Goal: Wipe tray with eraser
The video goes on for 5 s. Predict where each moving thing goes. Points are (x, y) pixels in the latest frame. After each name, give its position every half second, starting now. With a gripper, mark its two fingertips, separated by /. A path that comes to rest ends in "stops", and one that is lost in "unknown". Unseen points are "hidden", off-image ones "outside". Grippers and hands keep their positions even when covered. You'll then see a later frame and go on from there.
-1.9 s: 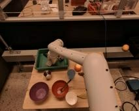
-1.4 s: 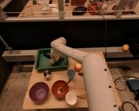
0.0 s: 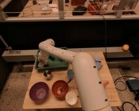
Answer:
pale eraser: (41, 65) (48, 64) (50, 63) (47, 61) (42, 62) (41, 65) (46, 65) (45, 63) (44, 61) (43, 61) (44, 64)
robot's right gripper: (41, 63)/(40, 63) (49, 62)/(48, 62) (53, 61)/(53, 61) (49, 59)/(48, 58) (42, 60)/(41, 60) (41, 64)/(40, 64) (49, 63)/(48, 63) (53, 61)/(52, 60) (47, 58)/(46, 57) (42, 59)/(41, 59) (42, 64)/(41, 64)

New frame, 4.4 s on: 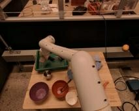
pale eraser: (42, 60) (44, 63) (48, 65) (52, 64) stops
robot's right gripper: (43, 58)/(42, 58) (41, 64)/(40, 63) (49, 63)/(48, 63) (54, 62)/(54, 61) (53, 61)/(52, 60) stops

